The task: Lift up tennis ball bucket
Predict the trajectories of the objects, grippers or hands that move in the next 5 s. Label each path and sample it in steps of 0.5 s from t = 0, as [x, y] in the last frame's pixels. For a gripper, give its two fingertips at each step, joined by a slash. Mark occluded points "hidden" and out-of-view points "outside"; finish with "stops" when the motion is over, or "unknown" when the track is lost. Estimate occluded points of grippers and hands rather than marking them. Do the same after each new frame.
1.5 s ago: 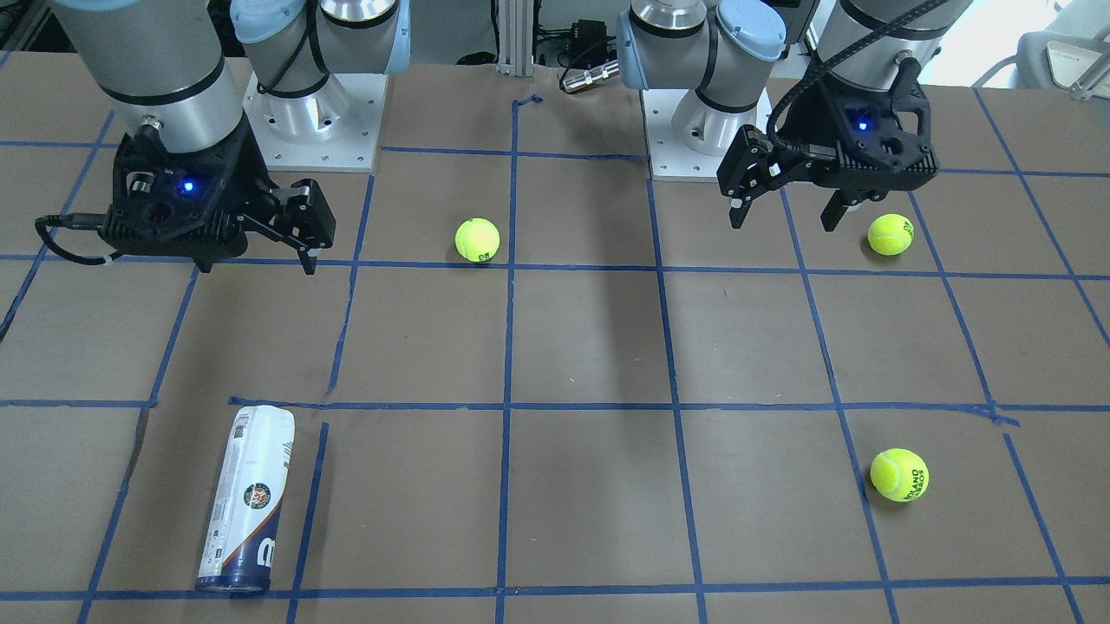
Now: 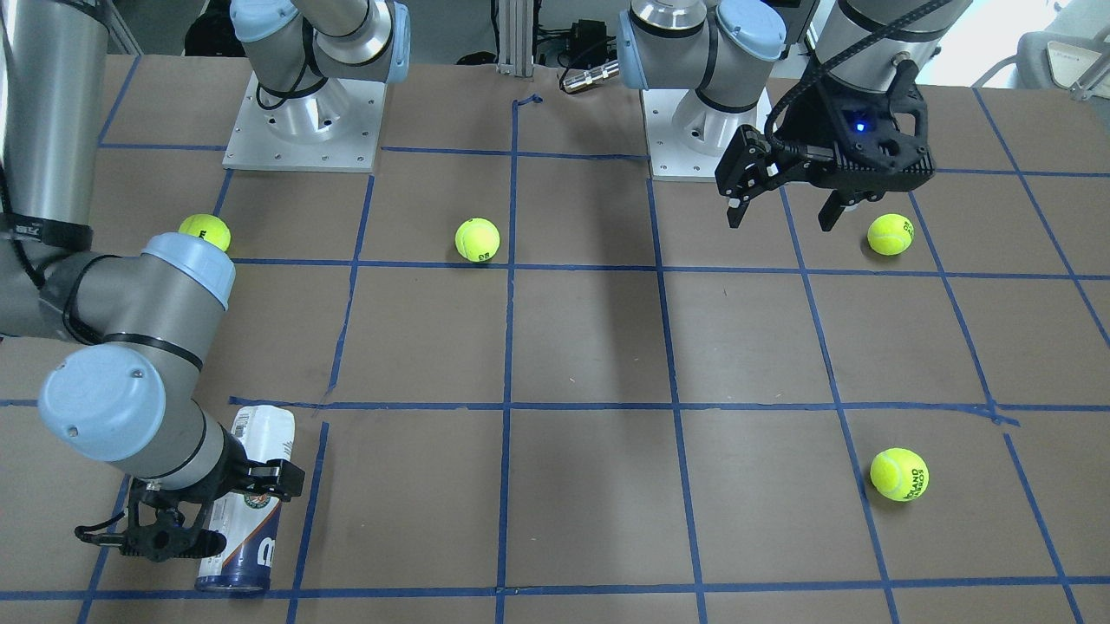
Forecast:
white and blue tennis ball can: [248, 497] [251, 498] [254, 499] [268, 497] [292, 492] [319, 487] [398, 477] [458, 457] [513, 439] [566, 425] [586, 422]
robot's left gripper: [818, 226]/[734, 224] [818, 224]/[735, 222] [817, 223]/[734, 221] [819, 219]/[736, 217] [820, 219]/[737, 217] [821, 219]/[738, 218] [831, 218]/[748, 218] [869, 222]/[783, 214] [899, 218]/[814, 210] [920, 215]/[835, 207] [924, 214]/[839, 206]
robot's right gripper: [286, 491]/[212, 489] [297, 502]/[226, 500] [297, 504]/[227, 502] [295, 505]/[234, 503] [289, 507]/[239, 506] [345, 490]/[294, 498] [423, 457]/[378, 484] [480, 440]/[449, 481] [532, 426]/[518, 471] [585, 412]/[584, 454] [596, 407]/[597, 451]

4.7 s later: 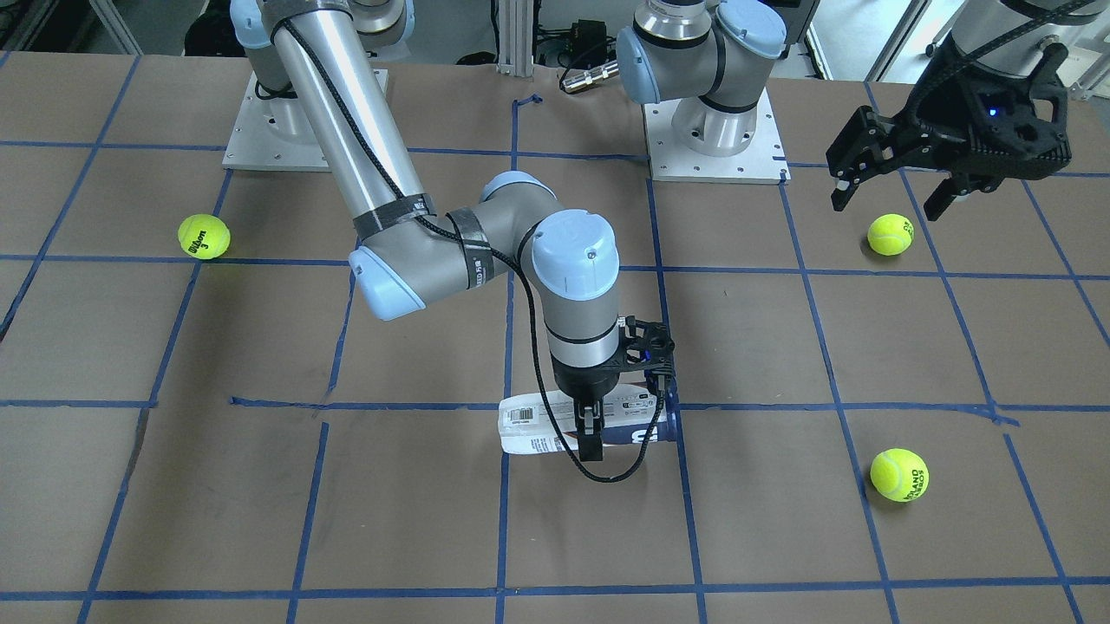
robot's left gripper: [923, 215]/[838, 207] [924, 213]/[839, 205] [923, 213]/[838, 205] [922, 213]/[837, 205] [922, 213]/[837, 205] [906, 218]/[824, 208] [864, 257]/[789, 240] [805, 316]/[742, 296] [762, 371]/[709, 351] [732, 408]/[686, 389] [708, 428]/[667, 411]
robot's right gripper: [593, 408]/[594, 451] [596, 408]/[597, 453] [593, 407]/[594, 456] [592, 402]/[591, 458] [559, 374]/[547, 434] [427, 332]/[384, 398] [317, 253]/[243, 310] [306, 232]/[212, 265] [297, 237]/[200, 245] [294, 230]/[200, 226] [274, 228]/[181, 224]

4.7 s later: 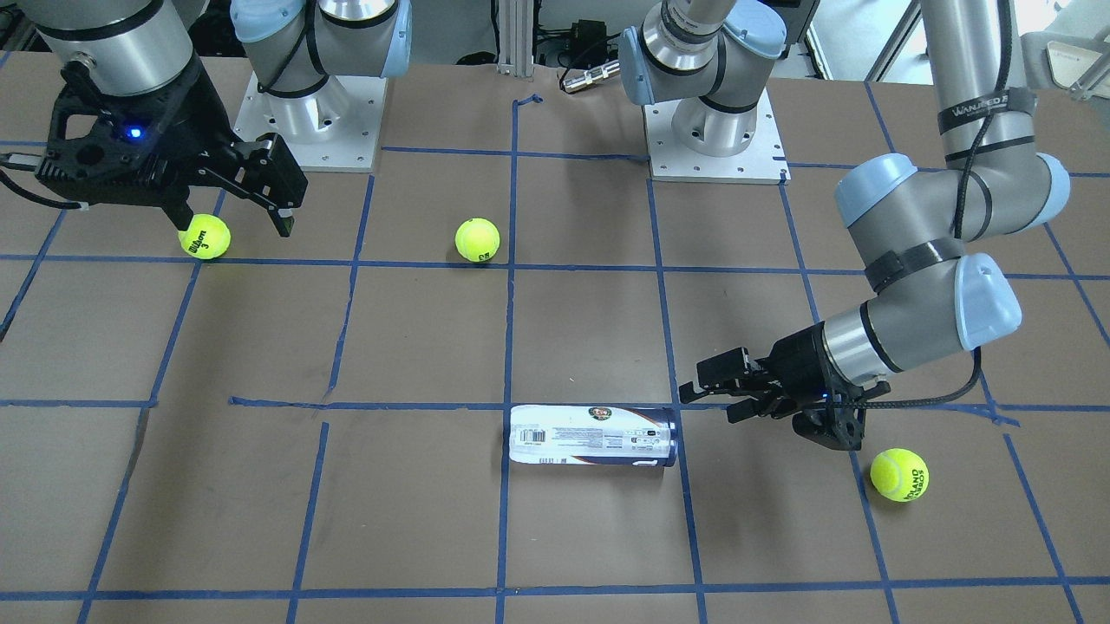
white and blue tennis ball can: [593, 435] [593, 435] [593, 435] [593, 435] [591, 437] [596, 444] [616, 462] [636, 461] [655, 459] [647, 454] [642, 452]
robot's left gripper: [724, 415]/[680, 397] [699, 431]/[659, 414] [677, 432]/[636, 414] [669, 431]/[631, 414] [655, 429]/[632, 419] [654, 432]/[645, 429] [655, 441]/[652, 440] [661, 438]/[661, 438] [655, 430]/[655, 430] [656, 424]/[638, 420] [688, 411]/[612, 398]
robot's right gripper: [286, 231]/[193, 225] [272, 225]/[178, 223] [263, 221]/[168, 217] [258, 219]/[163, 215] [258, 220]/[164, 216] [258, 218]/[163, 214] [258, 218]/[163, 214] [257, 218]/[162, 214] [252, 218]/[157, 212] [241, 217]/[144, 211] [241, 217]/[145, 210]

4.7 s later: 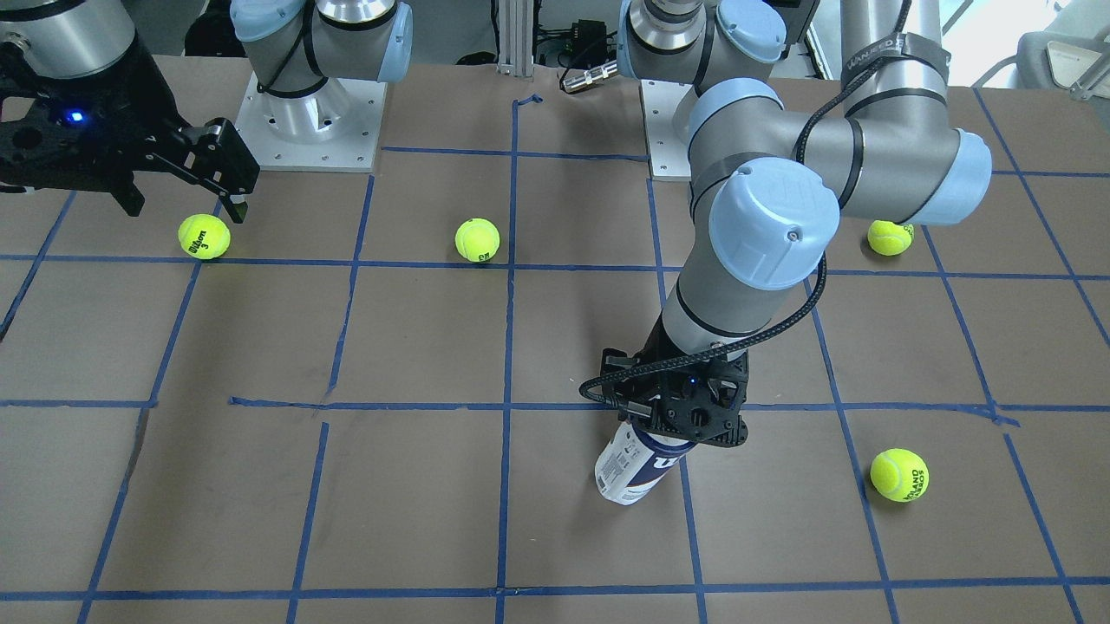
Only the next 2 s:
robot's left gripper: [662, 422]/[630, 416] [694, 397]/[612, 382] [742, 317]/[650, 302] [850, 246]/[757, 237] [859, 224]/[771, 216]

